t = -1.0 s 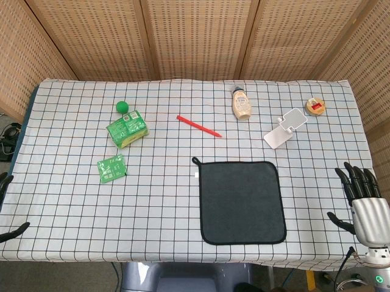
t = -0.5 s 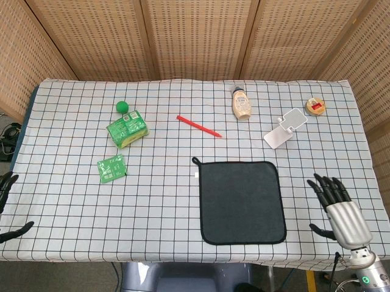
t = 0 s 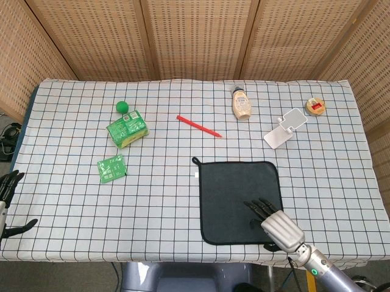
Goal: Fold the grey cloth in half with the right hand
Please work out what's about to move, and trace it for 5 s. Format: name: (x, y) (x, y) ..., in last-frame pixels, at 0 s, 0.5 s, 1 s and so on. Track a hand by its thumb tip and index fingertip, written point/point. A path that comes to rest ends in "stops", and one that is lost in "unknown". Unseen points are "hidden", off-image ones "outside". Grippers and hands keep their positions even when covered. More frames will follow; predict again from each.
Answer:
grey and yellow cloth: (241, 203) (241, 203) (241, 203) (241, 203) (241, 202) (241, 199) (240, 192) (238, 186) (238, 182) stops
left robot hand: (37, 220)/(24, 174) (36, 219)/(22, 173) (36, 219)/(22, 173) (37, 220)/(23, 173) (38, 220)/(25, 173) (37, 219)/(24, 173) (35, 217)/(21, 171) (34, 215)/(19, 169) stops
right robot hand: (264, 246)/(251, 225) (248, 245)/(239, 229) (247, 243)/(238, 230) (247, 244)/(237, 231) (244, 238)/(237, 230) (241, 226)/(236, 218) (235, 200)/(232, 192) (230, 181)/(226, 172) (229, 173)/(225, 164) (231, 167)/(228, 158) (233, 164)/(231, 156)

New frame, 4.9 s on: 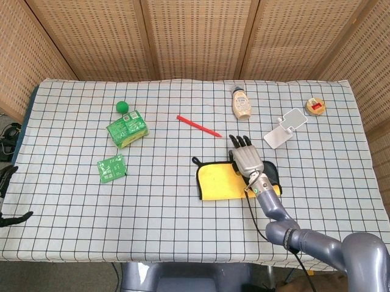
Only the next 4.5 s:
right robot hand: (233, 164)/(230, 156) (235, 166)/(230, 152) (234, 172)/(224, 136) (251, 194)/(240, 164) (259, 193)/(250, 177) (259, 189)/(251, 179) (259, 183)/(254, 173) (267, 171)/(267, 160) (274, 171)/(273, 153) (272, 175)/(275, 137)

